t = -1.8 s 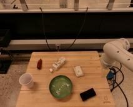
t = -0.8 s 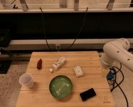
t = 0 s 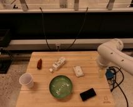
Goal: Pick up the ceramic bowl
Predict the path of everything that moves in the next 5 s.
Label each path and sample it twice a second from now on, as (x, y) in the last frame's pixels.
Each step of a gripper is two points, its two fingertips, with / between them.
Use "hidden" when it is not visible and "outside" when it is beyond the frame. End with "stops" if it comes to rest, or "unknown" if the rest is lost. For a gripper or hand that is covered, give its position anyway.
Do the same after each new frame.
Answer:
robot's right gripper: (100, 78)/(96, 63) (97, 79)/(91, 64) (95, 80)/(88, 65) (94, 81)/(84, 68) (91, 84)/(80, 72) (90, 87)/(78, 76) (91, 89)/(78, 78) (90, 90)/(77, 80) (89, 91)/(76, 81) (88, 92)/(75, 82) (88, 93)/(74, 83)

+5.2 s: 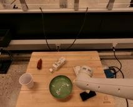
green ceramic bowl: (61, 87) (61, 87) (61, 87) (61, 87) (61, 87) (61, 87) (61, 87) (62, 87) (64, 87) (65, 86) (66, 83)
robot's right gripper: (87, 93)/(74, 84) (87, 93)/(73, 85) (86, 93)/(72, 85) (85, 94)/(71, 86) (85, 94)/(70, 87) (84, 94)/(69, 87) (83, 94)/(69, 88) (82, 94)/(69, 88) (79, 93)/(71, 90) (76, 89)/(75, 89) (77, 87)/(76, 86)

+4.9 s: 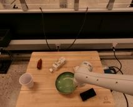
robot's right gripper: (77, 87)/(76, 87) (77, 86)/(76, 85) (78, 85)/(77, 84) (78, 84)/(77, 84) stops

